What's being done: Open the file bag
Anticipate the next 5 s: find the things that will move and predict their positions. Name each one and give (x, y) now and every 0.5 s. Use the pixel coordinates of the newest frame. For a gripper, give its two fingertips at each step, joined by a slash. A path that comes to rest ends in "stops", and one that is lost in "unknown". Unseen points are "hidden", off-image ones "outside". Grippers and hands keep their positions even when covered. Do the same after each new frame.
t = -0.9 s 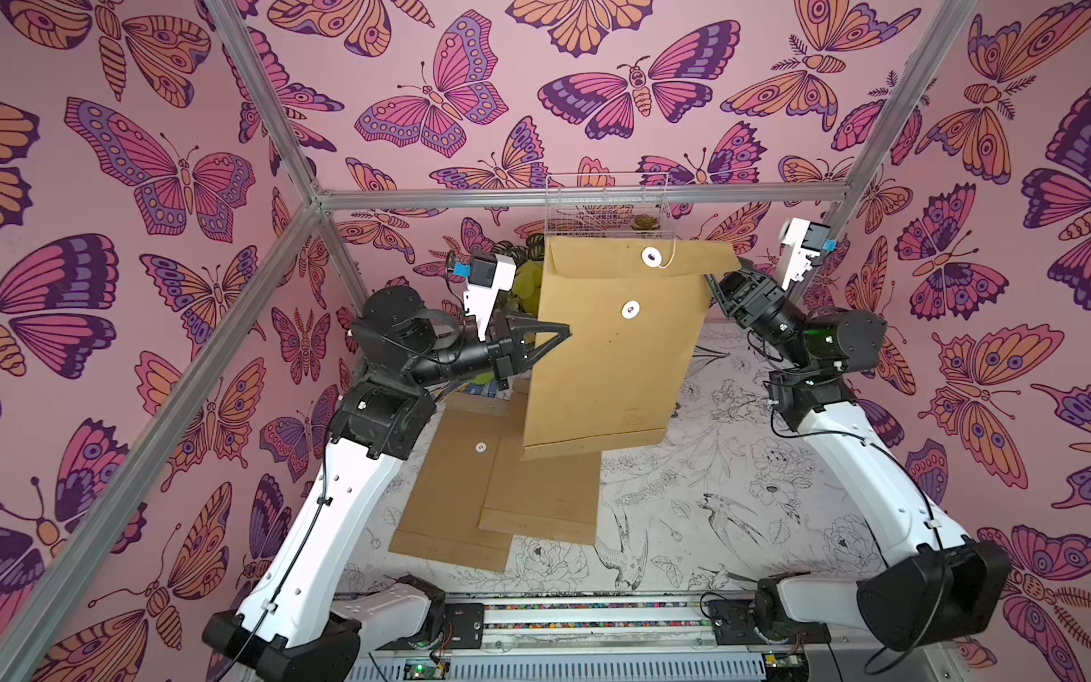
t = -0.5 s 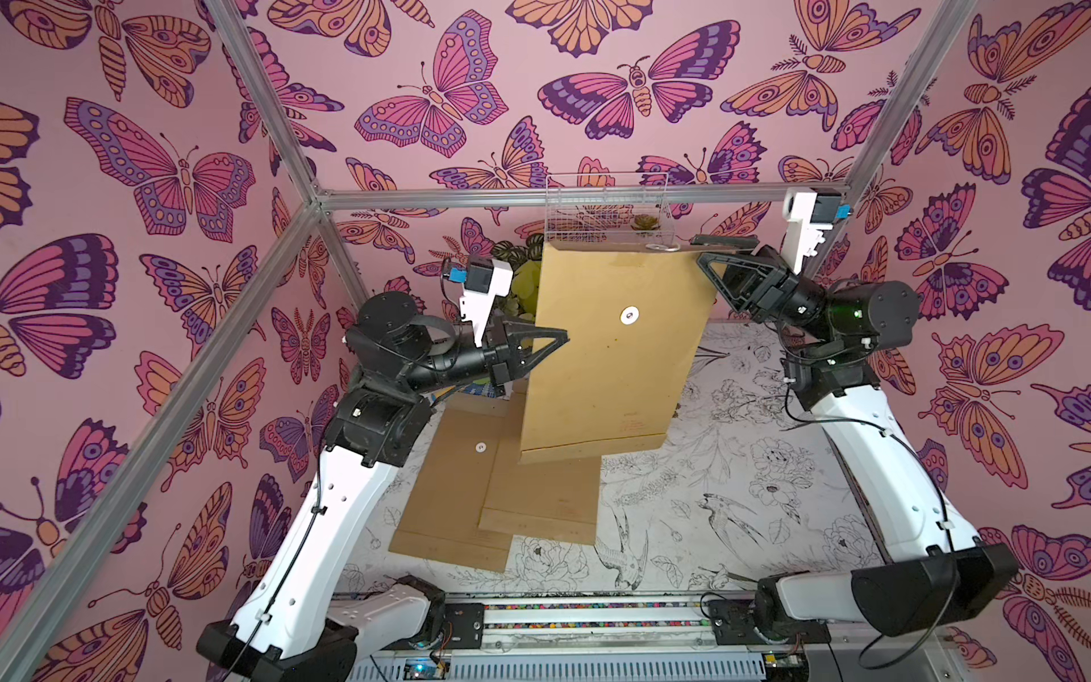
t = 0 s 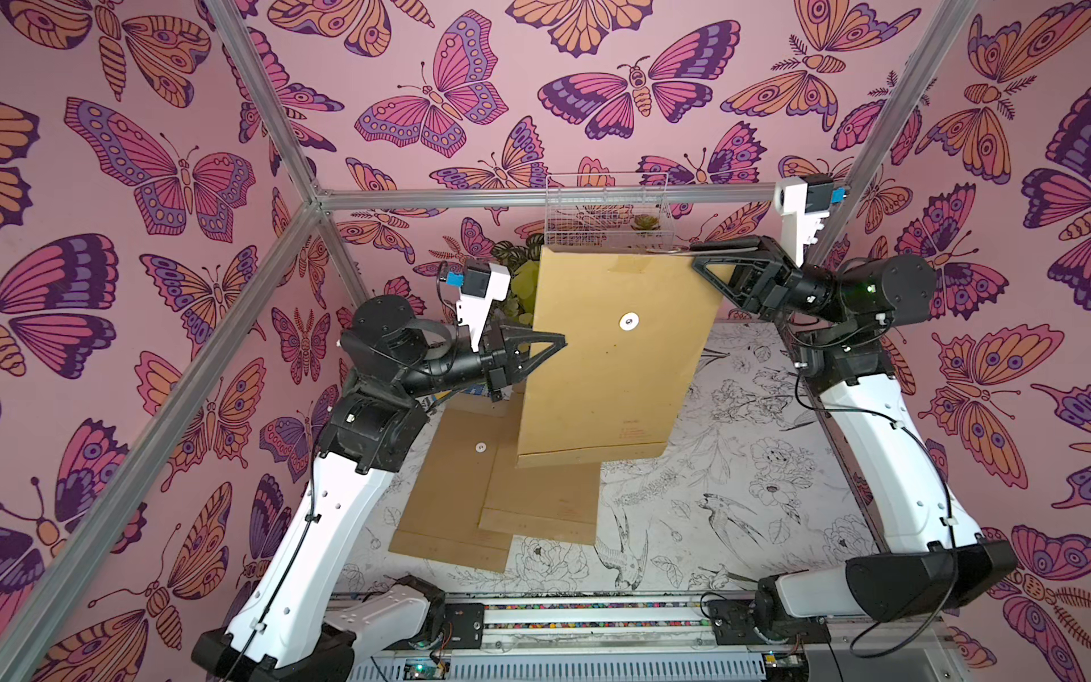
brown paper file bag: (614, 348) (619, 336) (632, 337) (650, 350) (632, 399) (603, 462) (604, 481) (605, 472) stops
robot's left gripper: (565, 339)/(565, 339) (564, 342)/(564, 343) (543, 339)/(558, 355) (518, 400)/(536, 401) (529, 437)/(530, 437) (525, 453)/(525, 453) stops
robot's right gripper: (695, 261)/(691, 251) (692, 259)/(691, 257) (698, 269)/(698, 268) (695, 307)/(695, 307) (650, 353)/(650, 353) (643, 382)/(643, 382) (631, 403)/(632, 403) (638, 401)/(638, 402) (637, 399)/(637, 399) (637, 399)/(640, 401) (647, 403)/(662, 408)

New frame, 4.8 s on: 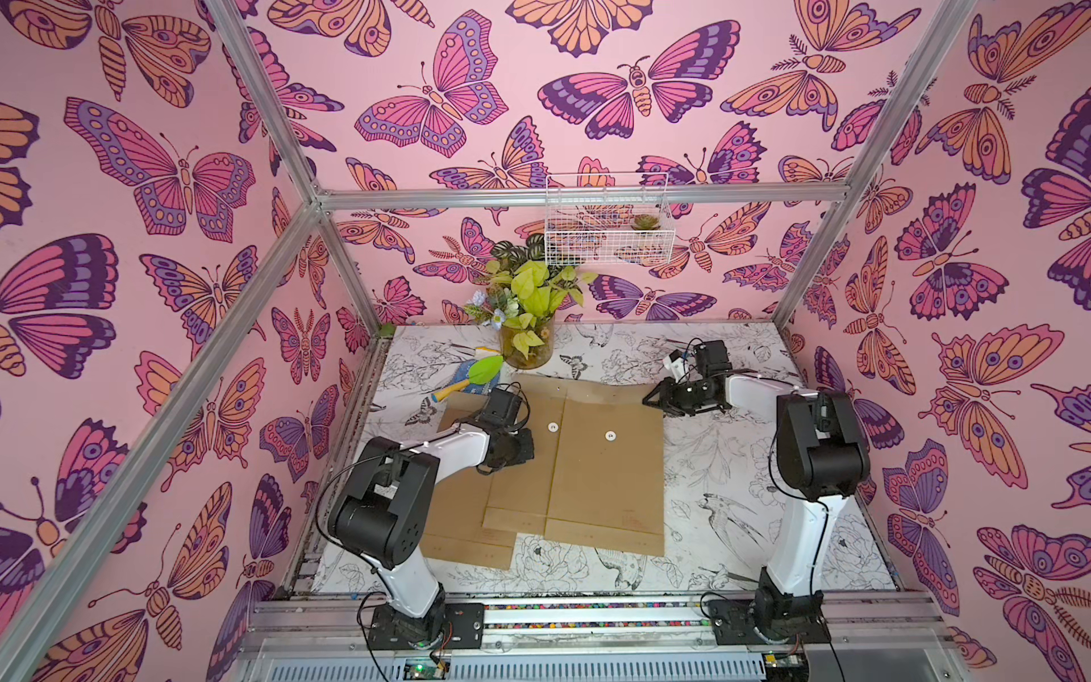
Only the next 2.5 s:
robot's left gripper: (524, 454)/(526, 453) (497, 423)/(537, 417) (431, 417)/(479, 412) (422, 441)/(467, 440) (425, 428)/(467, 428) (420, 417)/(462, 413)
robot's right gripper: (643, 401)/(651, 405) (661, 386)/(693, 394) (715, 393)/(759, 402) (720, 418)/(765, 424) (714, 411)/(757, 415) (707, 414)/(748, 416)

